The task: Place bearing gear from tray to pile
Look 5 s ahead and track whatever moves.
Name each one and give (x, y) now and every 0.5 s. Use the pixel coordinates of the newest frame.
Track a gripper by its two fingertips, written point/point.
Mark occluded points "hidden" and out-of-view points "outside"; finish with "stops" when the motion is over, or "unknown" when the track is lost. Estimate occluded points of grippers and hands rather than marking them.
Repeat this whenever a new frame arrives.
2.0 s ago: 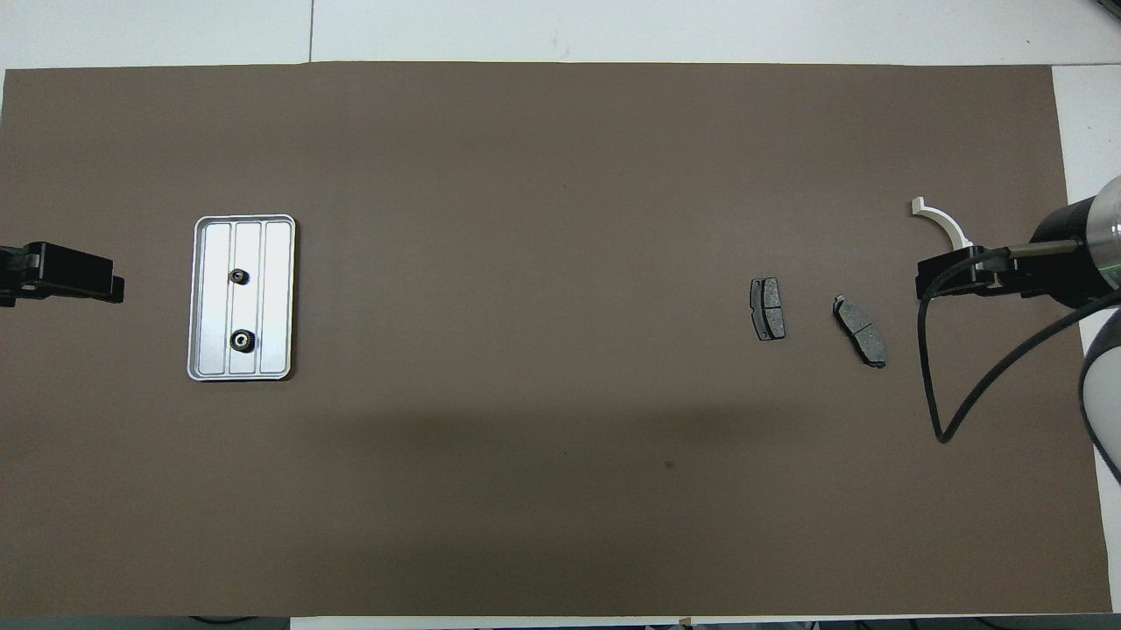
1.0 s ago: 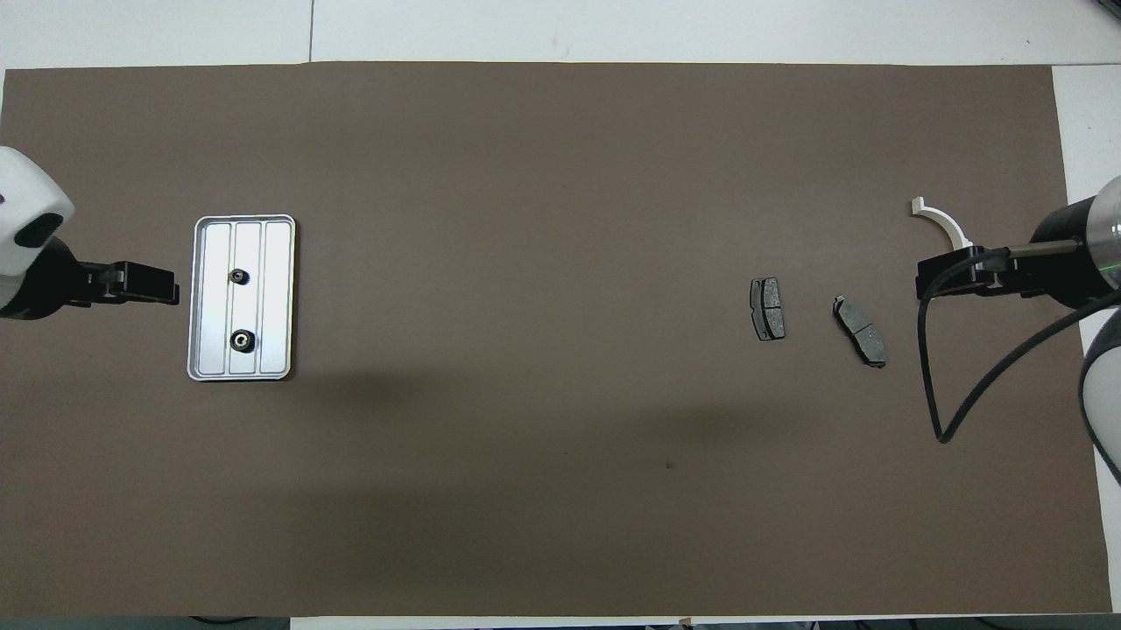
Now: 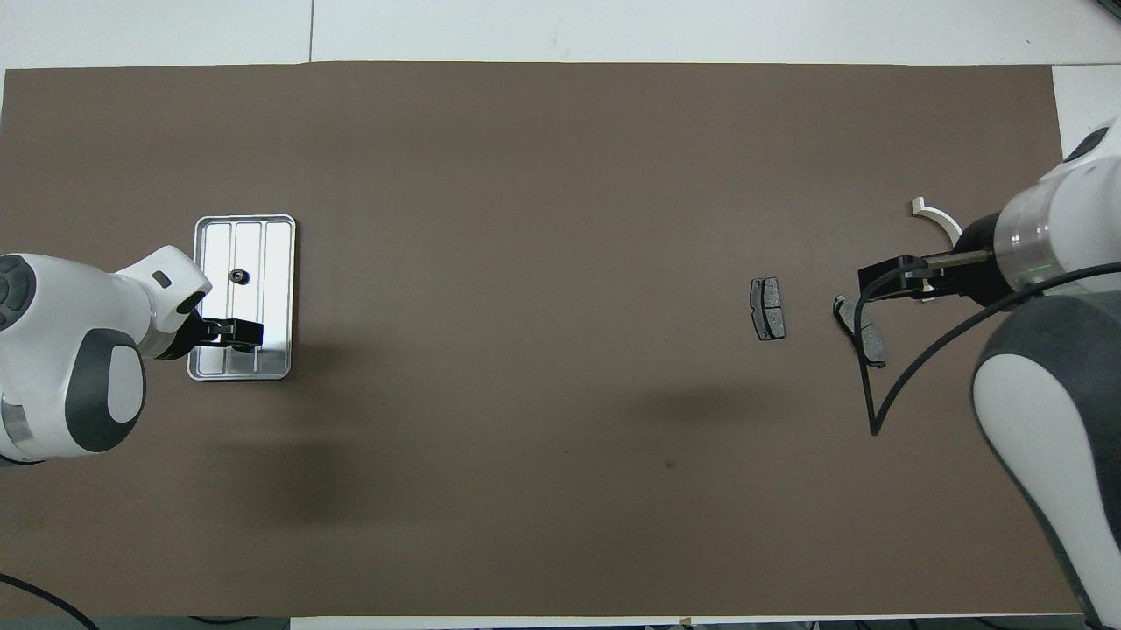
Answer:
large black bearing gear: (242, 340) (242, 340) (242, 340) hidden hidden hidden hidden hidden (531, 333) (531, 333) hidden
robot's left gripper: (255, 335)/(193, 336) (264, 340)/(204, 341) (255, 340)/(228, 341) (231, 303)/(206, 305) (453, 304)/(428, 311) (540, 331)/(518, 338) (541, 328)/(520, 335) (539, 322)/(496, 335) (278, 265)/(199, 275) (215, 264)/(150, 266) (232, 266)/(175, 267)
robot's right gripper: (935, 288)/(849, 295) (826, 282)/(753, 285) (809, 275)/(741, 277) (818, 273)/(750, 273) (823, 272)/(754, 272) (825, 272)/(757, 272) (825, 272)/(757, 272) (824, 272)/(756, 272) (751, 292)/(682, 282) (622, 332)/(558, 306) (557, 336)/(501, 311)

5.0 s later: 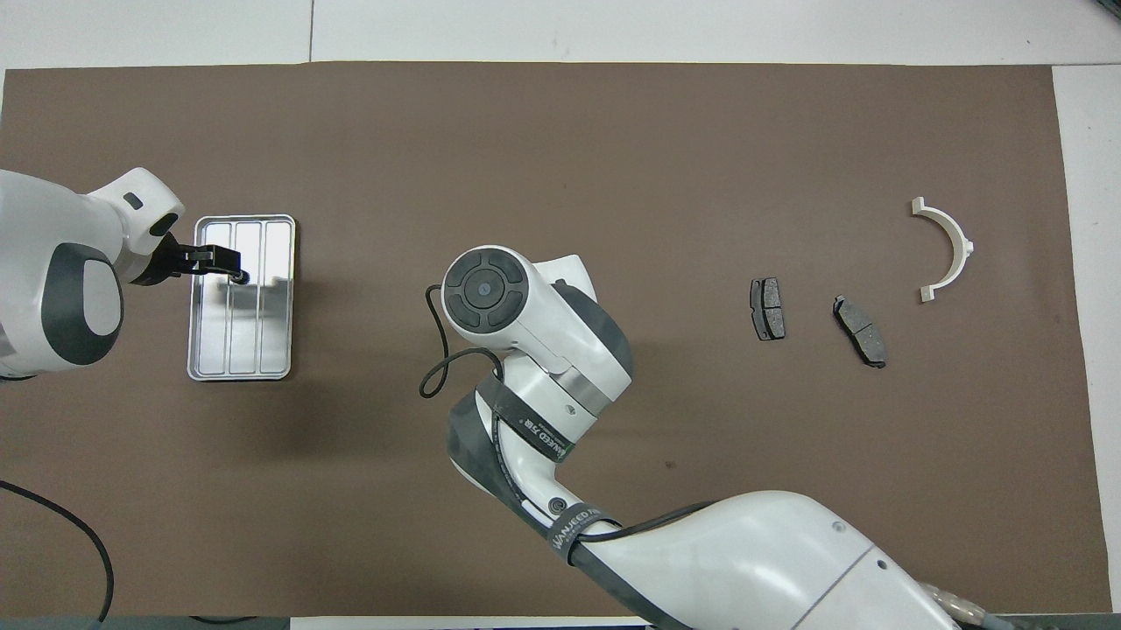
small black bearing gear: (238, 275) (238, 275) hidden hidden hidden hidden hidden hidden hidden hidden (520, 319)
robot's left gripper: (231, 265)/(176, 267) (247, 273)/(192, 275) (249, 275)/(212, 275) (249, 274)/(234, 275) (172, 239)/(154, 240) (225, 237)/(207, 240) (491, 299)/(474, 304) (525, 313)/(511, 319) (527, 316)/(513, 321) (503, 277)/(451, 296) (183, 153)/(97, 186)
robot's right gripper: (558, 337)/(502, 312) (552, 333)/(502, 311) (552, 333)/(507, 313) (547, 332)/(514, 317) (545, 330)/(525, 320) (710, 256)/(683, 252) (888, 198)/(863, 204) (867, 203)/(844, 210) (869, 201)/(835, 211) (877, 207)/(810, 219) (679, 281)/(611, 264)

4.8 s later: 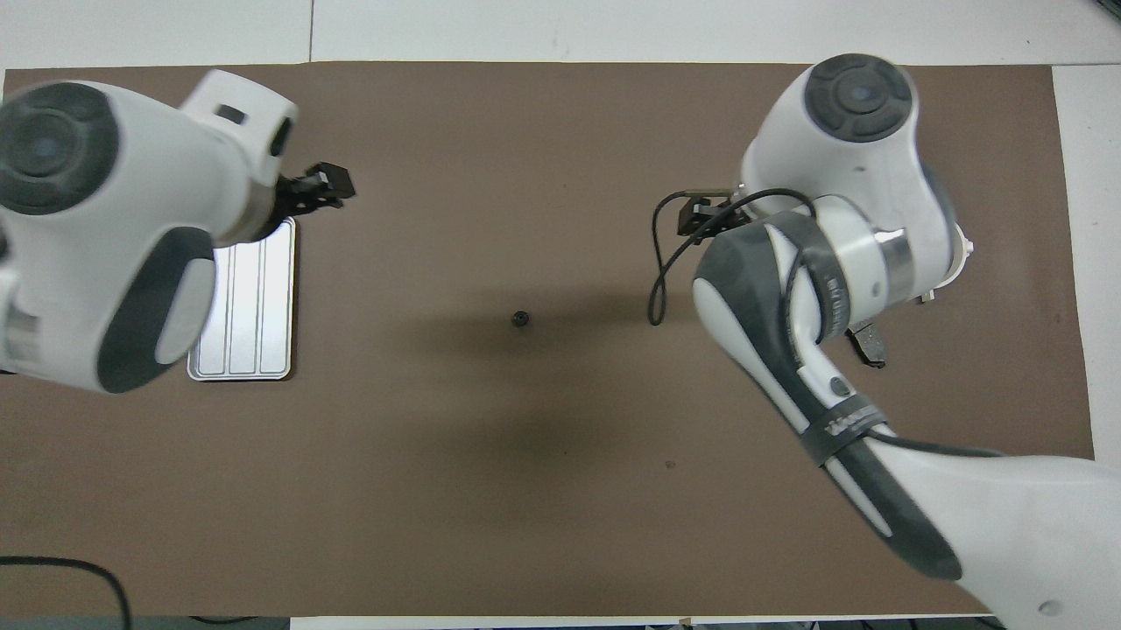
robot's left gripper: (303, 186)/(226, 218) (40, 200)/outside (66, 261)/outside (107, 270)/(5, 278) (151, 274)/(49, 275) (145, 278)/(44, 280) (152, 277)/(51, 278) (156, 273)/(55, 273) (169, 277)/(72, 278) stops
robot's right gripper: (749, 251)/(678, 242) (599, 324)/(538, 300) (554, 314)/(498, 289) (549, 324)/(499, 302) (542, 322)/(508, 307) (539, 318)/(525, 312) (690, 236)/(673, 233) (803, 207)/(787, 208) (789, 216)/(774, 216) (796, 215)/(774, 217) (834, 204)/(773, 209)

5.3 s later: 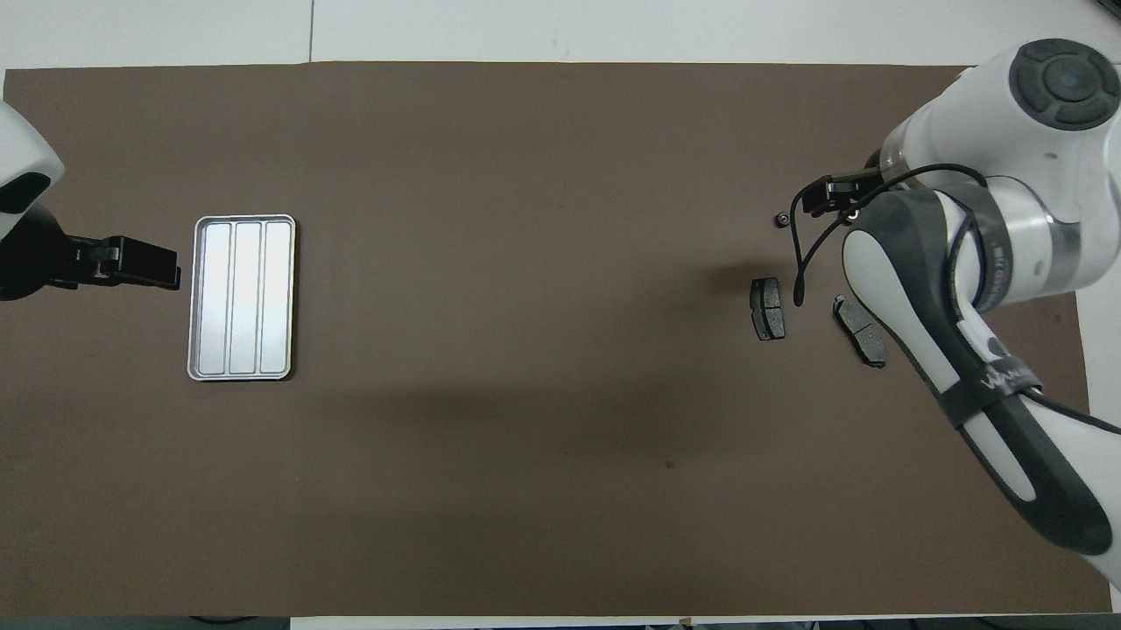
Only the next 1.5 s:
robot's right gripper: (902, 206)/(827, 211) (1020, 311)/(916, 313) (1020, 331)/(915, 334) (1020, 333)/(916, 335)

